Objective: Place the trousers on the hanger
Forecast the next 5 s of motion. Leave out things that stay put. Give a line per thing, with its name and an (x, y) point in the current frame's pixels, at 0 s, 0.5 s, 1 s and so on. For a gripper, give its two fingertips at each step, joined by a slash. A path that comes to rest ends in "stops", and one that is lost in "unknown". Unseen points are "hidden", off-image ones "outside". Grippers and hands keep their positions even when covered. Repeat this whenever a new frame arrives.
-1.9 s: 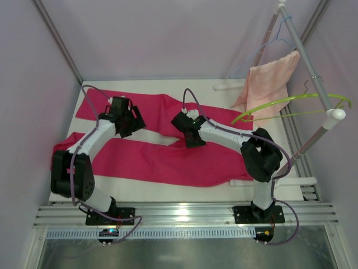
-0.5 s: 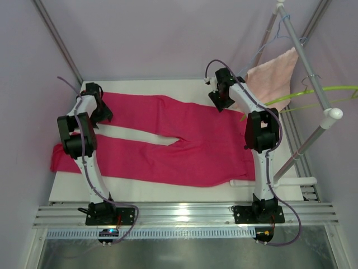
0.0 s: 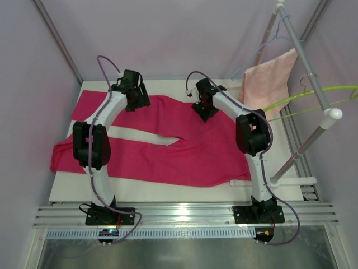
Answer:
pink-red trousers: (161, 142) (161, 142) (160, 142) (155, 141) (148, 139) (146, 139) (146, 139) (146, 139) (146, 139) (150, 140) (153, 140)
green hanger: (307, 100) (307, 100) (307, 100) (307, 100) (307, 100) (308, 98) (308, 98) (308, 98) (307, 98) (302, 106) (296, 112)
robot's left gripper: (135, 110)/(147, 105) (151, 122)/(164, 118) (157, 129)/(157, 129) (147, 130)/(147, 130) (133, 130)/(133, 130) (130, 129)/(130, 129) (130, 129)/(130, 129) (130, 129)/(130, 129) (130, 129)/(130, 129) (141, 124)/(142, 124) (150, 113)/(160, 110)
robot's right gripper: (205, 121)/(211, 117) (200, 129)/(206, 125) (199, 124)/(206, 119) (201, 117)/(209, 111) (214, 108)/(221, 102) (214, 106)/(221, 102) (211, 110)/(218, 106) (212, 110)/(218, 107) (214, 110)/(214, 110) (221, 109)/(221, 109) (223, 117)/(223, 117)

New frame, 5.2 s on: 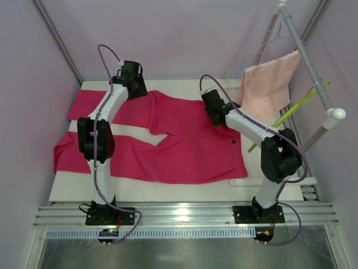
robot's left gripper: (135, 98)/(144, 95) (114, 114)/(120, 111) (131, 113)/(137, 111) (120, 104)/(129, 97) (91, 100)/(94, 91) (94, 105)/(96, 97) (92, 111)/(94, 103) (87, 118)/(90, 111) (87, 118)/(90, 112) (90, 114)/(90, 114) (98, 109)/(99, 107)
robot's right gripper: (221, 120)/(221, 120) (225, 119)/(225, 119) (236, 121)/(236, 121) (231, 126)/(231, 126) (223, 130)/(223, 130) (221, 130)/(221, 130) stops

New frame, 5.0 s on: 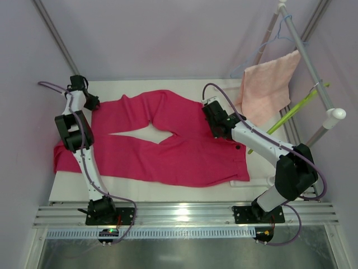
pink-red trousers: (158, 144) (158, 144) (158, 144) (158, 143) (158, 143) (158, 143) (158, 138) (158, 129) (160, 138) (156, 140) (144, 144)
green hanger: (292, 115) (293, 116) (294, 116) (293, 114) (295, 114) (296, 113) (297, 113) (297, 114) (296, 115) (297, 115) (300, 115)
robot's left gripper: (98, 109)/(99, 107) (94, 110)/(98, 101) (93, 107)/(99, 98) (88, 106)/(96, 99) (90, 106)/(97, 101) (96, 106)/(97, 106) (94, 104)/(94, 104) (53, 80)/(53, 80) (65, 108)/(65, 108) (63, 105)/(63, 105) (66, 104)/(66, 104)
robot's right gripper: (220, 131)/(220, 131) (219, 132)/(219, 132) (219, 132)/(219, 132) (219, 133)/(219, 133) (218, 133)/(218, 133) (218, 133)/(218, 133) (217, 113)/(217, 113) (253, 102)/(253, 102) (264, 115)/(264, 115) (249, 127)/(249, 127) (235, 153)/(235, 153)

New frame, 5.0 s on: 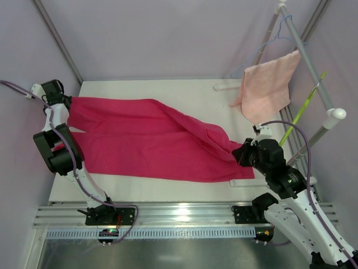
pink-red trousers: (144, 143) (144, 146) (145, 147) (145, 147) (145, 150) (145, 154) (145, 156) (145, 157) (145, 157) (146, 158) (147, 160)
green hanger: (299, 115) (302, 117) (299, 115) (297, 113) (300, 114) (300, 114) (300, 113) (298, 114) (298, 114) (295, 117) (292, 120)
robot's left gripper: (66, 104)/(66, 103) (69, 105)/(69, 105) (73, 105)/(73, 105) (75, 103)/(76, 103) (75, 103)/(75, 103) (74, 113)/(75, 112) (77, 124)/(82, 114) (89, 145)/(96, 131) (95, 137)/(96, 136) (81, 136)/(81, 136) (81, 161)/(81, 161)
robot's right gripper: (234, 152)/(234, 152) (234, 151)/(243, 153) (182, 126)/(193, 121) (167, 126)/(174, 118) (172, 127)/(172, 127) (174, 160)/(174, 160) (177, 173)/(177, 173) (176, 174)/(176, 174) (176, 175)/(176, 175) (174, 175)/(174, 175) (175, 185)/(176, 184)

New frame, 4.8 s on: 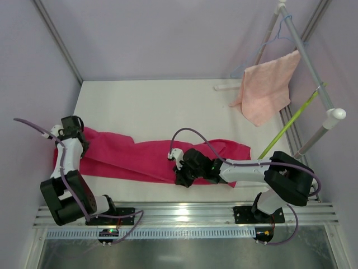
pink-red trousers: (147, 160) (147, 160) (147, 160) (145, 154) (143, 148) stops
green hanger: (293, 120) (292, 119) (295, 115) (296, 114) (297, 113) (299, 112) stops
robot's left gripper: (80, 154)/(80, 154) (76, 162)/(80, 157) (107, 132)/(117, 124) (124, 150)/(133, 143) (109, 132)/(119, 126) (127, 132)/(137, 126) (132, 140)/(142, 135) (133, 143)/(143, 138) (132, 143)/(142, 138) (129, 144)/(140, 140) (127, 146)/(138, 142)
robot's right gripper: (175, 182)/(175, 182) (175, 179)/(181, 174) (204, 161)/(214, 160) (201, 158)/(209, 155) (193, 129)/(201, 126) (205, 127)/(214, 131) (203, 136)/(210, 142) (213, 144)/(219, 152) (214, 148)/(220, 155) (226, 146)/(226, 147) (247, 131)/(247, 131)

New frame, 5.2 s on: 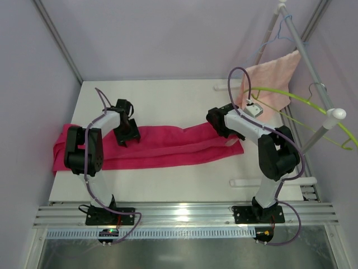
pink-red trousers: (144, 146) (145, 146) (145, 146) (149, 145) (167, 144) (172, 145) (170, 146) (169, 146) (168, 146) (167, 146) (165, 146)
green hanger: (301, 112) (300, 112) (300, 112) (299, 113) (298, 113) (299, 114) (299, 114) (295, 116) (294, 118) (294, 120) (293, 117)
robot's left gripper: (127, 146)/(137, 142) (119, 143)/(130, 139) (120, 141)/(133, 136) (116, 139)/(129, 133) (119, 144)/(132, 138) (95, 148)/(107, 140) (93, 163)/(103, 155) (98, 159)/(101, 156) (85, 148)/(85, 148) (80, 157)/(80, 157) (84, 154)/(84, 154)
robot's right gripper: (254, 131)/(254, 131) (240, 141)/(249, 143) (190, 142)/(201, 144) (176, 155)/(186, 156) (207, 148)/(217, 152) (173, 142)/(185, 140) (177, 148)/(189, 145) (179, 153)/(190, 150) (183, 149)/(193, 146) (187, 148)/(198, 147) (176, 167)/(179, 163)

